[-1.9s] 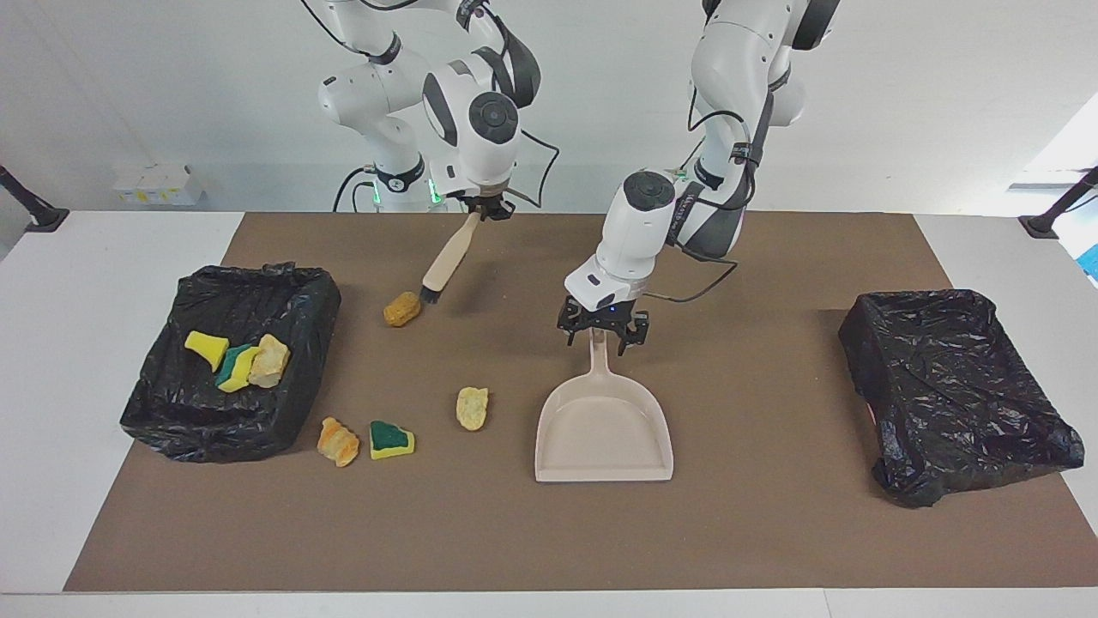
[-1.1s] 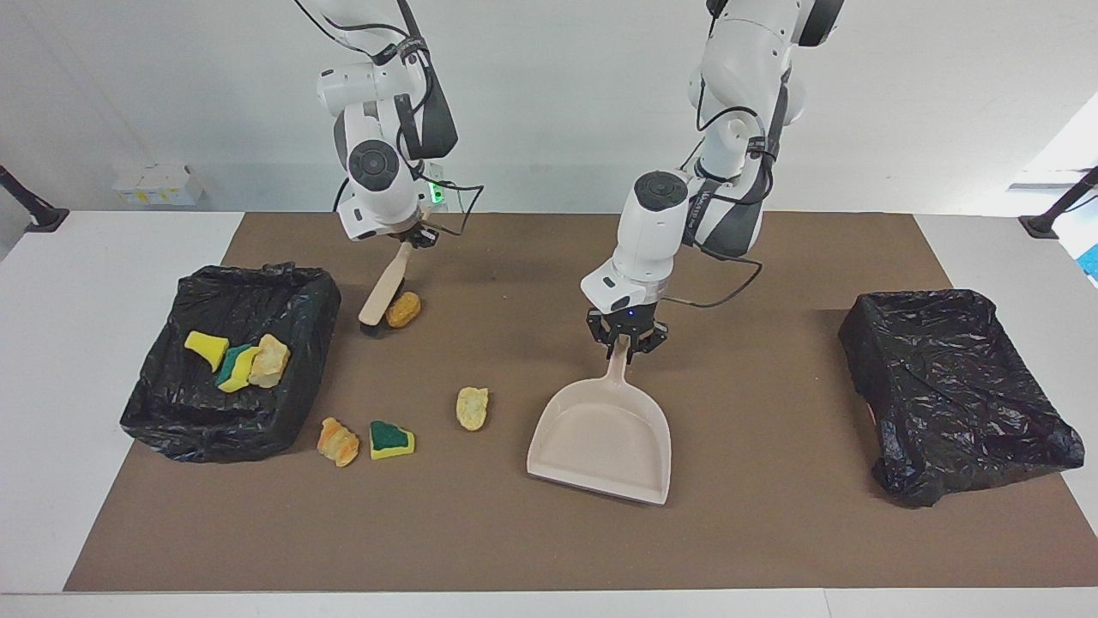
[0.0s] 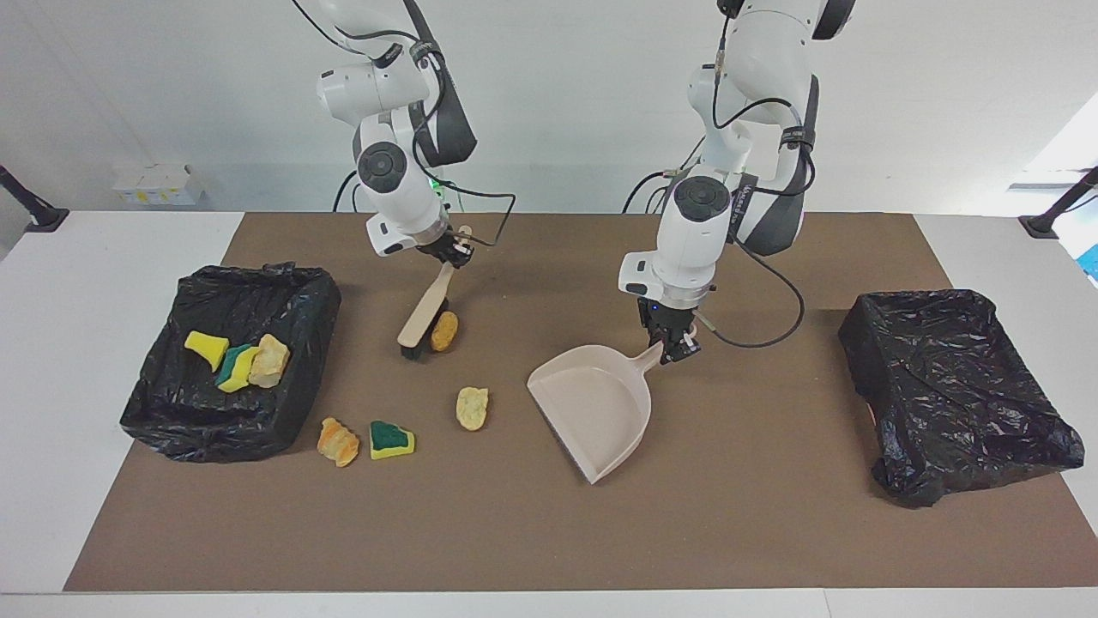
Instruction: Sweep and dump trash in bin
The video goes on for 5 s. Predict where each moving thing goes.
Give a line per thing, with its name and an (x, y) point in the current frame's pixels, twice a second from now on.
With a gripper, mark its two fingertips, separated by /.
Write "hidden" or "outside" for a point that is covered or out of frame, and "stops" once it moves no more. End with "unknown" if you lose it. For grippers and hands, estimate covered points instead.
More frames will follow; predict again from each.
beige hand brush: (427, 309) (474, 326) (516, 326) (503, 316) (420, 325) (352, 351) (327, 382) (323, 391) (346, 393) (410, 380) (438, 359)
pale pink dustpan: (594, 405) (599, 379) (602, 360) stops
brown oval nugget: (443, 331) (492, 349) (536, 360) (553, 362) (542, 364) stops
small golden croissant: (338, 441) (338, 441) (338, 441) (338, 441) (338, 441) (338, 441) (338, 441) (335, 441) (344, 443) (401, 428) (456, 411)
green and yellow sponge: (391, 439) (391, 439) (391, 439) (391, 439) (391, 439) (391, 439) (391, 439) (391, 439) (391, 439) (440, 435) (481, 437)
robot's left gripper: (659, 343)/(668, 355) (668, 328)/(676, 340) (664, 318)/(671, 331) stops
robot's right gripper: (478, 273)/(488, 276) (504, 285)/(515, 286) (536, 277)/(547, 274) (490, 261)/(502, 258) (402, 269)/(415, 269) (353, 293)/(367, 294) (343, 326)/(356, 330) (341, 338)/(354, 341) (385, 330)/(397, 331) (440, 316)/(452, 316) (426, 303)/(439, 301)

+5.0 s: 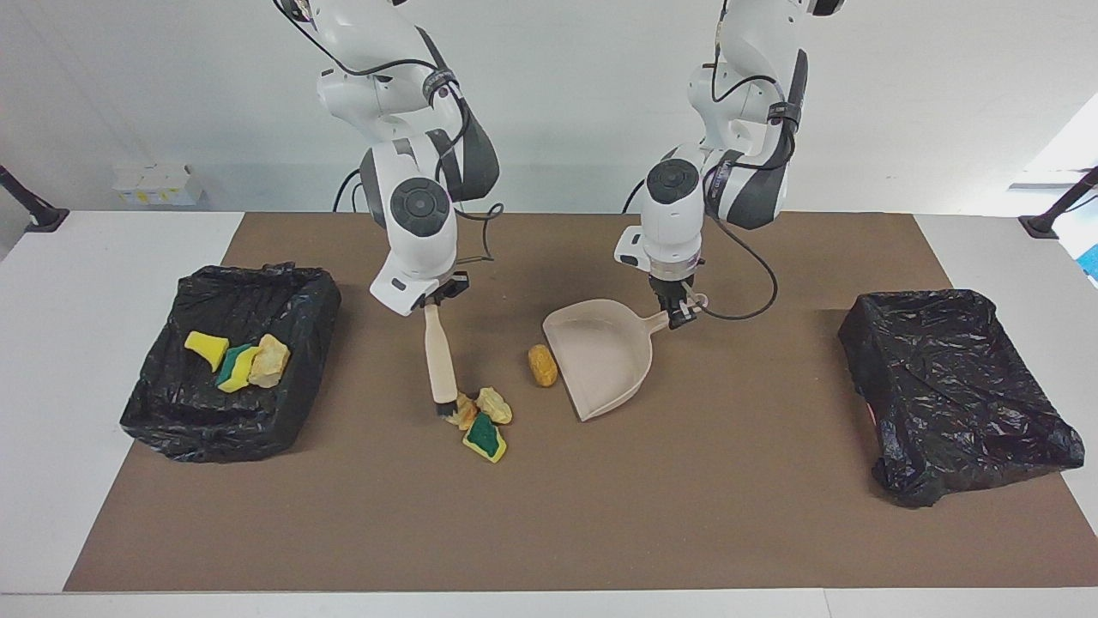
beige hand brush: (439, 357) (417, 386) (437, 405) (480, 398) (514, 378) (557, 346) (531, 323) (489, 304) (502, 293) (565, 276) (589, 278)
pale pink dustpan: (600, 352) (602, 355) (602, 357) (602, 357) (603, 358) (604, 359) (607, 355) (616, 347) (643, 347) (740, 336) (794, 330)
brown oval nugget: (542, 364) (542, 364) (542, 364) (544, 362) (548, 348) (591, 330) (607, 324) (620, 319) (648, 319) (741, 307) (793, 301)
small golden croissant: (460, 410) (458, 407) (461, 406) (496, 393) (527, 369) (571, 339) (579, 332) (589, 324) (615, 323) (705, 312) (757, 306)
green and yellow sponge: (484, 438) (484, 438) (488, 438) (521, 429) (555, 405) (594, 373) (593, 367) (596, 359) (619, 360) (714, 348) (772, 344)
pale yellow bread piece: (494, 405) (494, 405) (495, 405) (529, 396) (558, 376) (602, 357) (611, 352) (618, 346) (644, 348) (741, 338) (796, 332)
robot's left gripper: (666, 314)/(674, 326) (666, 314)/(674, 326) (666, 314)/(674, 326) (666, 315)/(674, 326) (665, 315)/(674, 326) (666, 315)/(674, 326) (667, 315)/(675, 326) (683, 319)/(688, 332) (728, 327)/(733, 341) (820, 311)/(827, 325) (929, 292)/(942, 306)
robot's right gripper: (423, 304)/(436, 302) (385, 334)/(398, 330) (400, 363)/(412, 358) (441, 354)/(453, 349) (483, 329)/(493, 324) (530, 296)/(540, 292) (514, 277)/(525, 274) (461, 249)/(473, 246) (495, 237)/(507, 236) (555, 231)/(566, 231) (589, 240)/(600, 240)

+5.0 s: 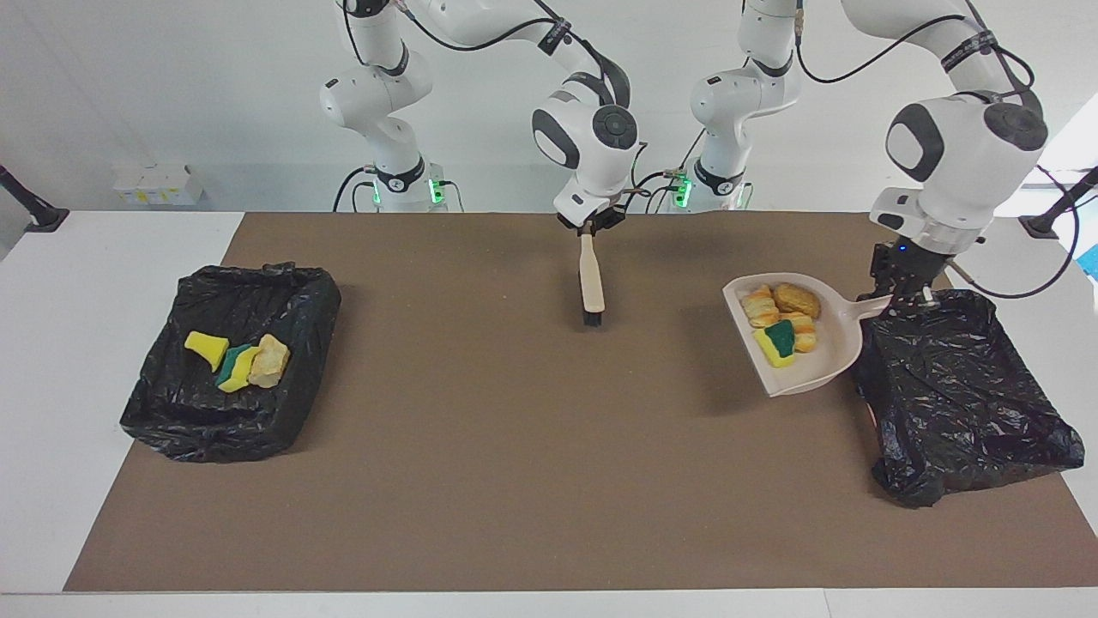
pale pink dustpan: (798, 330) (908, 328) (1005, 341) (1037, 350) (1050, 348) (1053, 332) (940, 371) (840, 410) (710, 446) (672, 439) (655, 434)
brown oval nugget: (796, 300) (900, 295) (994, 308) (986, 322) (948, 333) (932, 335) stops
small golden croissant: (760, 306) (864, 306) (949, 322) (932, 340) (910, 348) stops
green and yellow sponge: (776, 343) (889, 340) (974, 358) (972, 381) (967, 391) stops
pale yellow bread piece: (799, 331) (912, 327) (1002, 343) (995, 359) (972, 370) (949, 378) stops
robot's left gripper: (935, 291)/(948, 304) (1037, 291)/(1052, 304) outside outside outside outside (1005, 310)/(1024, 324) (829, 350)/(848, 360) (712, 364)/(730, 368) (647, 354)/(664, 355) (630, 352)/(647, 353)
robot's right gripper: (590, 240)/(601, 240) (591, 239)/(602, 239) (576, 232)/(612, 231) (538, 223)/(584, 220) (470, 244)/(523, 236) (361, 256)/(420, 243) (283, 246)/(345, 239) (261, 232)/(322, 230) stops

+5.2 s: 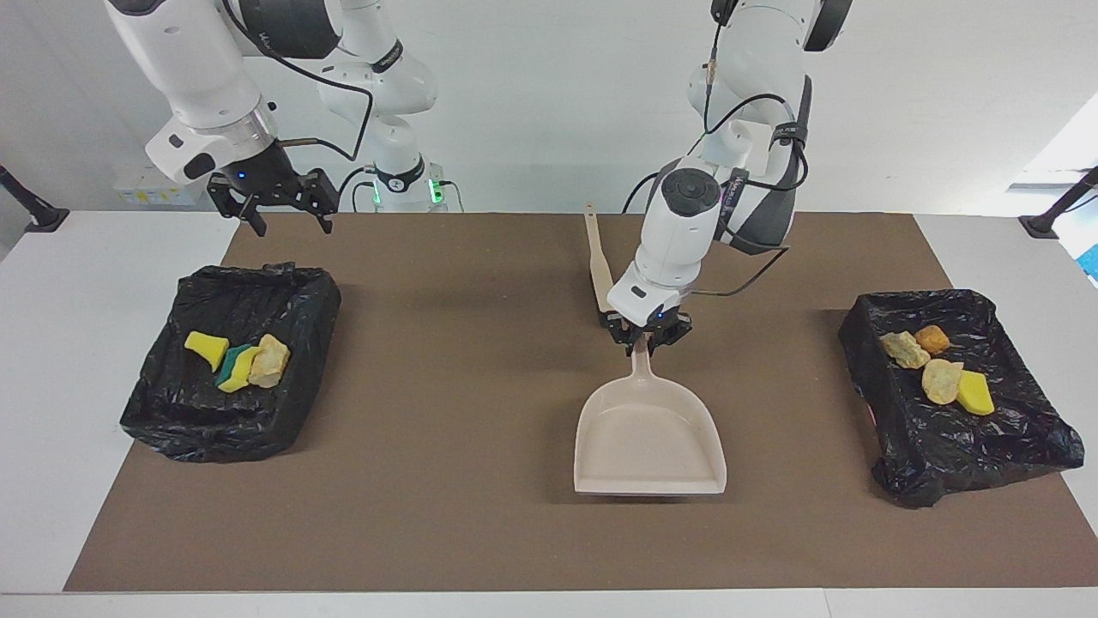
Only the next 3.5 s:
pale pink dustpan: (648, 433) (646, 433) (633, 430) (623, 427) stops
robot's left gripper: (629, 355)/(646, 355) (626, 355)/(643, 355) (609, 352)/(625, 352) (601, 351)/(648, 350) (676, 327)/(729, 327) (789, 248)/(852, 252) (832, 204)/(895, 213) (833, 199)/(897, 209)

